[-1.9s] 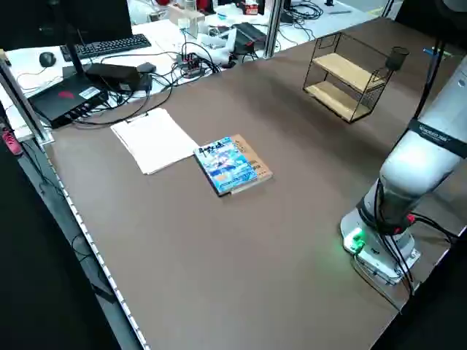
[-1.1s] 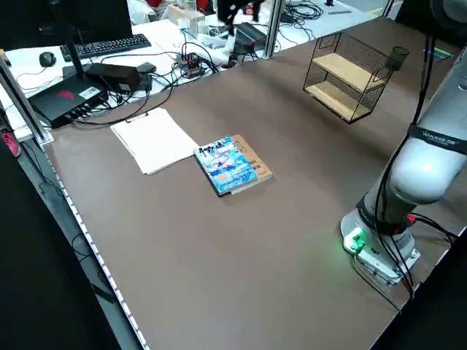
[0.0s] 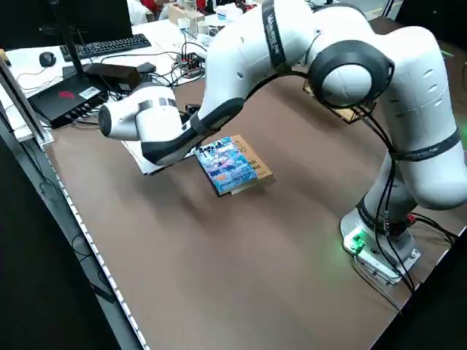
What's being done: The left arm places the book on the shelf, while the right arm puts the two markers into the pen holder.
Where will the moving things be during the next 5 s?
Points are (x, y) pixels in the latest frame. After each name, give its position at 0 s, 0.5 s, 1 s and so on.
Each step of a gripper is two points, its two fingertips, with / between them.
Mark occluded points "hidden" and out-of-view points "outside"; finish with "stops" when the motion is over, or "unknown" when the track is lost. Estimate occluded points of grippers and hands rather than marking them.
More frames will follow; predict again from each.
blue book: (225, 166) (225, 166) (225, 166) (225, 166) (225, 166) (226, 164) (233, 141) (239, 118) hidden hidden hidden
blue marker: (434, 54) (434, 54) (434, 54) (433, 52) (430, 45) (426, 38) (423, 33) (420, 29) (416, 28) (412, 30) (407, 31)
left gripper: (212, 136)/(214, 115) (213, 150)/(215, 129) (214, 164)/(216, 143) (215, 175)/(217, 156) (216, 173)/(217, 160) (217, 170)/(218, 163) (222, 146)/(223, 140) (227, 123)/(227, 117) (250, 95)/(251, 89) (283, 65)/(283, 60) (307, 57)/(307, 52)
right gripper: outside outside outside (426, 51)/(434, 47) (423, 45)/(429, 41) (421, 38)/(424, 35) (418, 33)/(421, 30) (415, 28)/(418, 25) (412, 26)/(416, 23) (410, 24)/(414, 22) (405, 25)/(409, 23)

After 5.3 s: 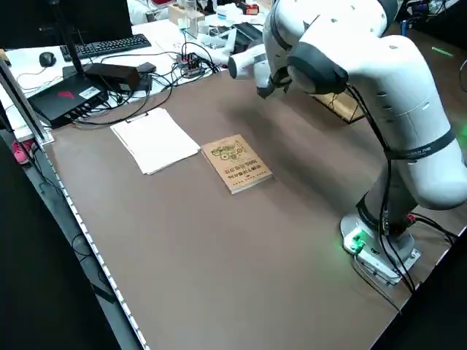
green marker: (442, 52) (442, 52) (442, 52) (442, 52) (442, 52) (442, 52) (442, 52) (442, 52) (441, 52) (440, 52) (433, 45)
left gripper: (317, 59)/(318, 53) (322, 62)/(323, 57) (325, 64)/(326, 58) (329, 64)/(329, 58) (332, 64)/(333, 59) (333, 66)/(334, 61) (333, 68)/(334, 63) (333, 71)/(334, 64) (331, 73)/(332, 62) (329, 76)/(331, 61) (317, 80)/(321, 62)
right gripper: (402, 26)/(406, 23) (396, 30)/(400, 27) outside outside outside outside outside (433, 46)/(444, 40) (433, 48)/(441, 44) (433, 50)/(438, 47) (427, 45)/(431, 42)

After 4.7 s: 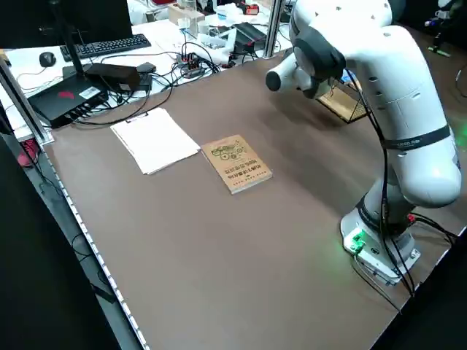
green marker: (439, 52) (427, 39) (421, 29) (422, 23) hidden hidden hidden (403, 57) stops
left gripper: (328, 77)/(330, 60) (308, 82)/(313, 64) (281, 92)/(293, 73) (253, 90)/(275, 75) (244, 58)/(269, 52) outside outside outside outside outside outside
right gripper: (433, 51)/(437, 48) (422, 39)/(426, 36) (416, 28)/(420, 25) (415, 26)/(419, 23) (408, 35)/(412, 32) (404, 37)/(411, 34) (399, 38)/(411, 35) (400, 35)/(413, 31) (405, 26)/(418, 22) (410, 17)/(423, 13) outside

